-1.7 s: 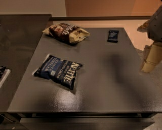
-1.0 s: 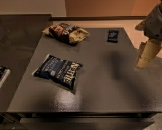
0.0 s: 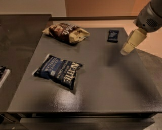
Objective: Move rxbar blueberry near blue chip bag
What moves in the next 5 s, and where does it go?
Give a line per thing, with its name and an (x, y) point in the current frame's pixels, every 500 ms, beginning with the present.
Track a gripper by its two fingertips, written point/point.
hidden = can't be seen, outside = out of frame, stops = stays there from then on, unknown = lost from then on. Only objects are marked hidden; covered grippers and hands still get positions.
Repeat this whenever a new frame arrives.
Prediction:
robot gripper with tan fingers: (123, 53)/(134, 22) (118, 48)/(133, 23) (114, 45)/(131, 24) (110, 43)/(130, 25) (107, 41)/(129, 27) (106, 40)/(129, 30) (104, 41)/(128, 33) (103, 42)/(127, 35) (102, 41)/(126, 36) stops

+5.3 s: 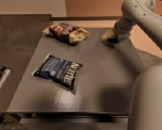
dark blue rxbar blueberry bar: (113, 36) (113, 36) (113, 36) (113, 36) (113, 36) (112, 39) (112, 41) (106, 45) (98, 49) (89, 53) (84, 57)
robot gripper with tan fingers: (102, 40)/(125, 36) (104, 40)/(123, 37) (106, 39)/(120, 37) (109, 39)/(118, 37) (109, 38)/(117, 37) (110, 40)/(115, 38) (112, 41)/(115, 39) (107, 44)/(110, 42) (99, 49)/(102, 46) (91, 53)/(93, 51) (86, 58)/(89, 55)

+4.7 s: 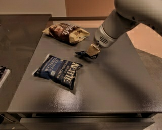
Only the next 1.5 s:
dark blue rxbar blueberry bar: (87, 55) (83, 58) (80, 61) (82, 62)
robot gripper with tan fingers: (88, 55)/(91, 53) (85, 59)/(88, 56) (83, 61)/(86, 59) (80, 68)/(88, 54)

